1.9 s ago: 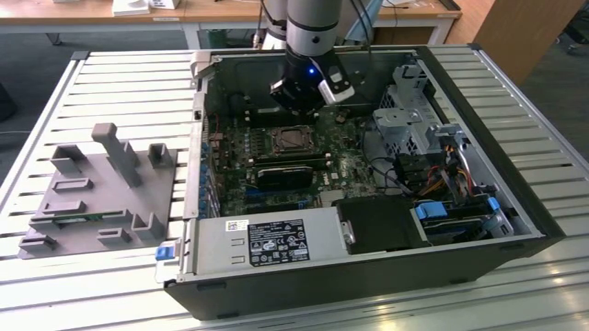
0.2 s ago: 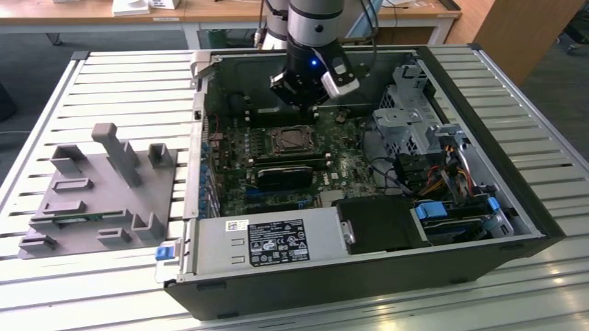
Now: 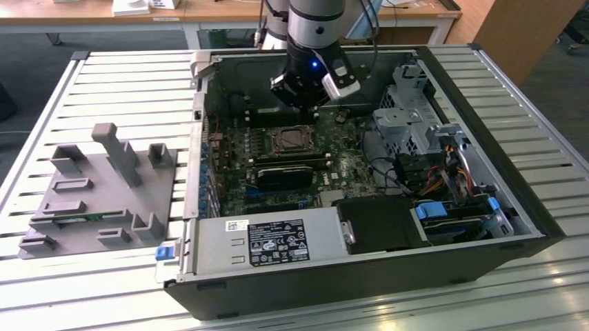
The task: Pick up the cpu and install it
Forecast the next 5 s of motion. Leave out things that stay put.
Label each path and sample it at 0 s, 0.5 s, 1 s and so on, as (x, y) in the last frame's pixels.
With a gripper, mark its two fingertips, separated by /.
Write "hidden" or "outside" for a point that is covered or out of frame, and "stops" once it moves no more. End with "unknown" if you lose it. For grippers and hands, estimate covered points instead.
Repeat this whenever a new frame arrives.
gripper: (302, 126)/(302, 126) (304, 131)/(303, 131) (305, 136)/(304, 136) (305, 139)/(305, 139) (303, 140)/(303, 140) (304, 143)/(303, 143) (302, 144)/(302, 144) (299, 145)/(298, 145) (297, 147)/(297, 147) (291, 148)/(291, 148) (289, 150)/(289, 150)

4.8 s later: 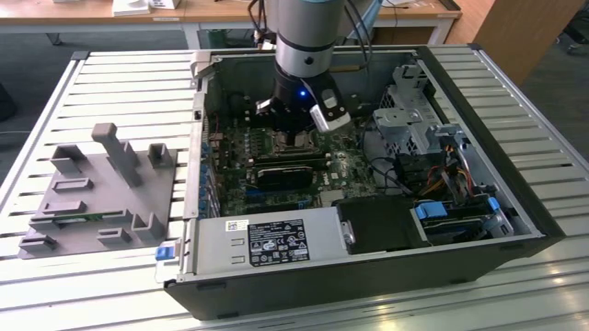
gripper: (290, 149)/(290, 149) (289, 152)/(289, 152) (289, 153)/(289, 153) (287, 155)/(287, 155) (286, 156)/(286, 156) (283, 157)/(283, 157) (281, 159)/(281, 159) (280, 160)/(280, 160) stops

